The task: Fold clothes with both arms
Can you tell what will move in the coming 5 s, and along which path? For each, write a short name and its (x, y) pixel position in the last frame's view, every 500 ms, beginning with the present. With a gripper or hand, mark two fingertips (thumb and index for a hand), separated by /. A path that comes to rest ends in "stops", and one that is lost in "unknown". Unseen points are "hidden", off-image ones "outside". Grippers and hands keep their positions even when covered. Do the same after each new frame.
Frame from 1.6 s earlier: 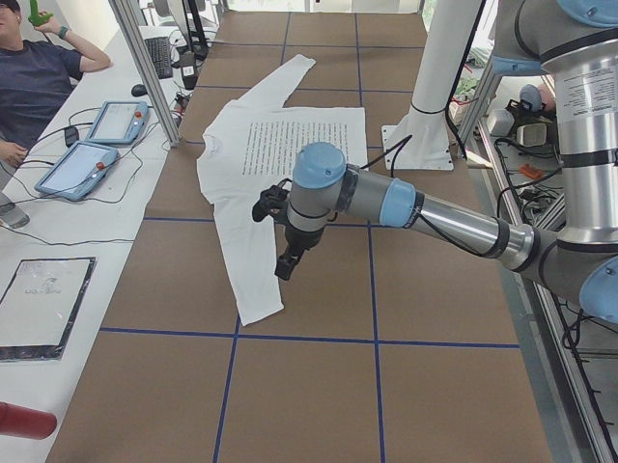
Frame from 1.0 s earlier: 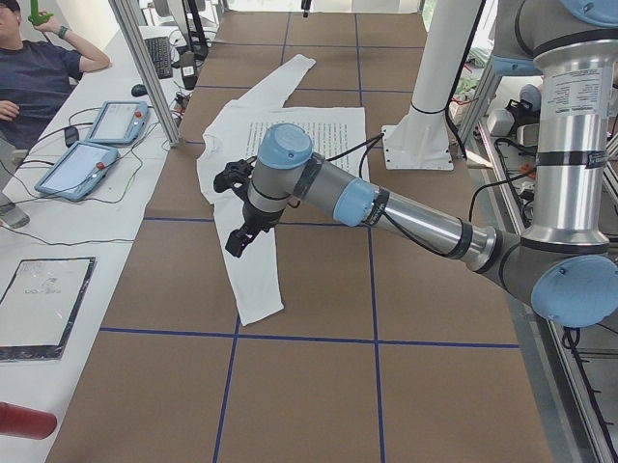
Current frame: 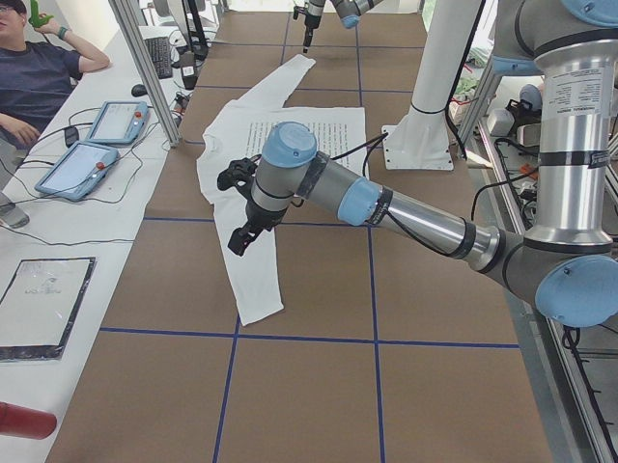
green-handled reacher tool: (39, 16) (39, 16) (38, 16) (37, 15) (40, 12) (41, 12) (39, 13) (40, 16) (53, 23) (66, 30) (71, 38)
hand on the left: (38, 132)/(36, 141) (43, 127)/(45, 132) (44, 126)/(48, 130) (43, 126)/(46, 130) (43, 126)/(46, 131) (44, 126)/(46, 131) (44, 126)/(46, 131) (44, 126)/(46, 131) (45, 122)/(46, 128) (45, 118)/(46, 126) (45, 105)/(47, 112)
hand on the right: (42, 15)/(35, 28) (42, 15)/(35, 27) (41, 15)/(34, 27) (41, 14)/(32, 27) (45, 12)/(36, 21) (45, 12)/(37, 21) (44, 12)/(37, 23) (44, 14)/(38, 26) (54, 20)/(48, 30) (64, 26)/(57, 34) (66, 33)/(59, 40)
robot's right gripper: (304, 54)/(304, 47) (307, 60)/(307, 54) (310, 64)/(310, 59) (310, 62)/(310, 62) (304, 56)/(304, 56) (280, 45)/(280, 45) (264, 59)/(264, 58) (246, 95)/(246, 95) (253, 130)/(253, 130) (260, 142)/(260, 136) (256, 131)/(261, 115)

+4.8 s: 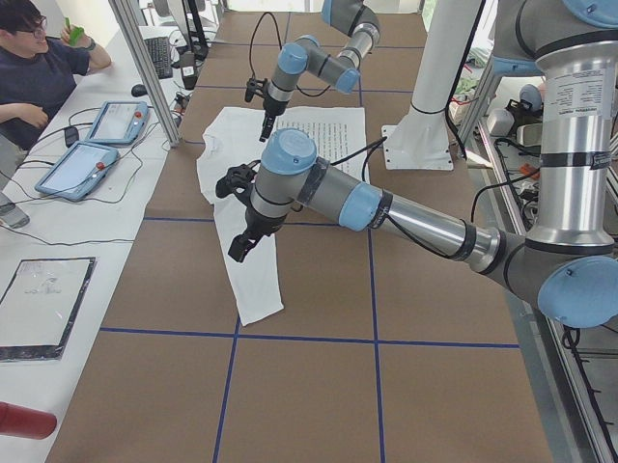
green-handled reacher tool: (73, 34) (68, 44) (62, 54) (61, 55) (72, 32) (73, 19) (57, 24) (47, 23) (45, 15) (43, 9) (41, 10)
hand on the left: (45, 116)/(46, 124) (44, 92)/(48, 98) (43, 68)/(51, 71) (42, 60)/(51, 63) (42, 95)/(45, 102) (38, 123)/(38, 134) (29, 140)/(28, 151) (24, 150)/(23, 161) stops
hand on the right: (70, 29)/(62, 36) (62, 38)/(55, 45) (55, 47)/(49, 53) (53, 47)/(47, 54) (65, 27)/(58, 33) (67, 15)/(60, 21) (53, 20)/(46, 26) (46, 19)/(38, 25) (46, 10)/(37, 15) stops
robot's left gripper: (239, 258)/(265, 235) (236, 237)/(263, 217) (245, 244)/(266, 223) (251, 279)/(269, 256) (252, 308)/(269, 286) (263, 312)/(280, 291) (269, 312)/(284, 295) (273, 310)/(282, 299) (276, 296)/(276, 296) (257, 258)/(257, 258) (239, 191)/(239, 190)
robot's right gripper: (262, 140)/(264, 128) (248, 108)/(254, 93) (259, 61)/(260, 49) (282, 32)/(280, 22) (290, 23)/(287, 13) stops

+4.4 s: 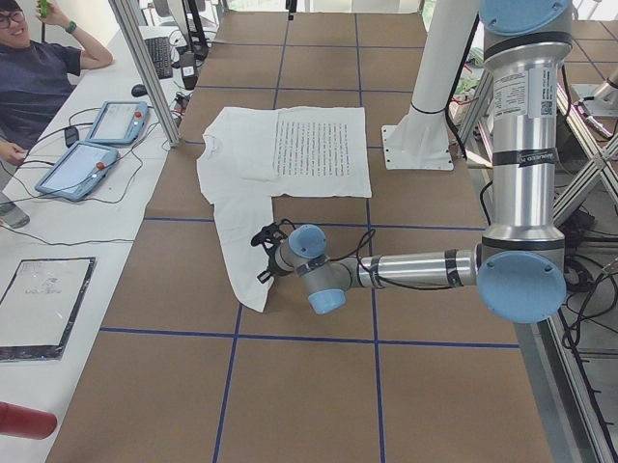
white long-sleeve printed shirt: (272, 174) (275, 167) (277, 161) (280, 156) stops
hand on the right: (46, 4)/(37, 9) (45, 6)/(36, 13) (44, 7)/(36, 16) (43, 9)/(36, 19) stops
robot's left gripper: (265, 270)/(265, 270) (241, 212)/(242, 212) (253, 145)/(253, 145) (266, 109)/(266, 109) (276, 96)/(276, 96) (287, 102)/(288, 100) (289, 109)/(296, 94) (279, 123)/(291, 107) (262, 141)/(280, 127) stops
robot's right gripper: (290, 21)/(287, 11) (290, 22)/(287, 11) (290, 22)/(288, 12) (290, 22)/(288, 12) (290, 22)/(287, 12) (290, 22)/(287, 12) (285, 24)/(283, 14) (278, 45)/(277, 34) (275, 76)/(276, 63) (266, 112)/(271, 97) (268, 129)/(274, 113)

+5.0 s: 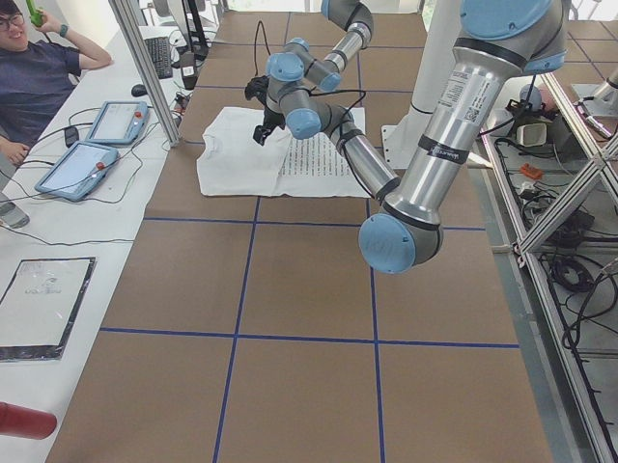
robot's right gripper: (268, 129)/(274, 113) (264, 134)/(272, 118) (264, 135)/(271, 119) (267, 132)/(272, 115) (267, 123)/(269, 104) (260, 110)/(260, 91) (259, 122)/(263, 104) (266, 134)/(270, 123) (267, 135)/(271, 126) (268, 137)/(272, 128) (270, 135)/(271, 133)

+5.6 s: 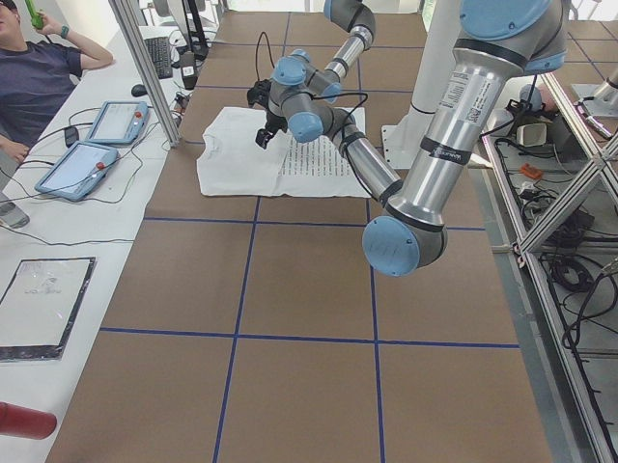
green-handled reacher tool: (36, 17) (36, 17) (36, 17) (36, 17) (36, 17) (36, 16) (36, 16) (36, 16) (36, 16) (40, 15) (47, 12)
hand on the left: (29, 149)/(26, 158) (29, 148)/(26, 158) (30, 148)/(26, 157) (30, 148)/(26, 157) (30, 148)/(26, 157) (30, 148)/(26, 157) (30, 148)/(26, 157) (30, 148)/(26, 157) (30, 148)/(26, 157) (36, 137)/(34, 147) (48, 118)/(47, 128)
robot's left gripper: (264, 147)/(283, 133) (264, 147)/(283, 133) (264, 147)/(283, 133) (264, 148)/(283, 133) (276, 151)/(290, 133) (313, 162)/(321, 143) (348, 177)/(349, 157) (354, 190)/(354, 172) (361, 195)/(361, 180) (364, 196)/(364, 185) (365, 196)/(365, 188)
robot's right gripper: (269, 126)/(270, 126) (273, 116)/(273, 116) (276, 112)/(276, 112) (274, 112)/(276, 104) (291, 97)/(293, 83) (324, 91)/(325, 80) (342, 90)/(343, 80) stops

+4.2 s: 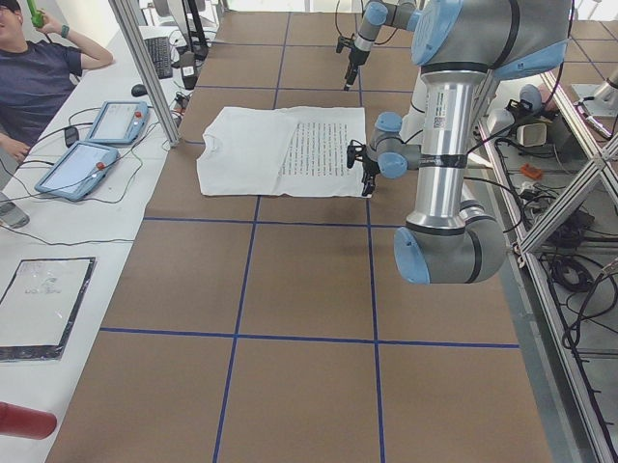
green-handled reacher tool: (36, 16) (43, 13) (51, 10) (61, 22) (73, 46) (81, 58) (82, 49) (81, 37) (78, 24) (75, 15) (70, 15)
hand on the left: (30, 148)/(26, 157) (41, 128)/(40, 138) (53, 109)/(54, 120) (62, 87)/(68, 97) (70, 63)/(82, 71) (81, 55)/(96, 60) (95, 72)/(106, 74) (89, 93)/(95, 96) (58, 119)/(59, 125) (35, 137)/(33, 146) (33, 136)/(33, 145)
hand on the right: (41, 12)/(34, 24) (47, 10)/(40, 21) (54, 8)/(46, 17) (64, 19)/(56, 28) (77, 42)/(71, 51) (81, 47)/(76, 55) (71, 21)/(64, 26) (64, 10)/(54, 14) (59, 15)/(48, 21) (55, 19)/(43, 26) (53, 20)/(42, 26)
robot's left gripper: (363, 196)/(363, 183) (364, 196)/(364, 187) (365, 196)/(365, 190) (365, 190)/(365, 189) (365, 178)/(365, 178) (366, 174)/(366, 174) stops
robot's right gripper: (345, 91)/(346, 81) (346, 92)/(346, 81) (346, 92)/(347, 82) (349, 95)/(350, 85) (354, 102)/(354, 94) (357, 107)/(357, 102) stops

